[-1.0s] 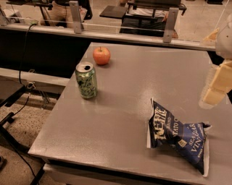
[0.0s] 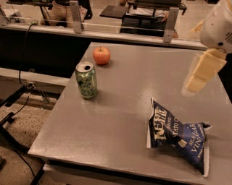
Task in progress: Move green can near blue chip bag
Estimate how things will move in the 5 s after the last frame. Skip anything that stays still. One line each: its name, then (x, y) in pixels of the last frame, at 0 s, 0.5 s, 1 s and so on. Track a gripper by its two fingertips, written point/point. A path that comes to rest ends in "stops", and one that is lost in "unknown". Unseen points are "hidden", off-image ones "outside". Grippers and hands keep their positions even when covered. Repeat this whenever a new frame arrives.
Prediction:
green can: (86, 81) (86, 81) (86, 81) (86, 81) (86, 81) (86, 81) (86, 81) (87, 80) (90, 80) (109, 81) (124, 86)
robot gripper: (187, 93)/(189, 35) (157, 81)/(163, 33) (130, 79)/(139, 35) (108, 81)/(118, 41) (97, 87)/(106, 47) (85, 93)/(93, 54) (78, 96)/(87, 59) (78, 91)/(86, 64) (84, 83)/(90, 67) (104, 85)/(109, 67) (119, 90)/(124, 71)

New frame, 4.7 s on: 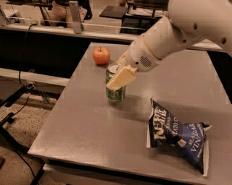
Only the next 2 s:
green can: (116, 82) (129, 87) (138, 91) (144, 94) (144, 96)
robot gripper: (110, 87)/(115, 68) (124, 91)/(128, 72) (134, 95)/(138, 75) (139, 98)/(144, 78) (140, 100)/(145, 80)

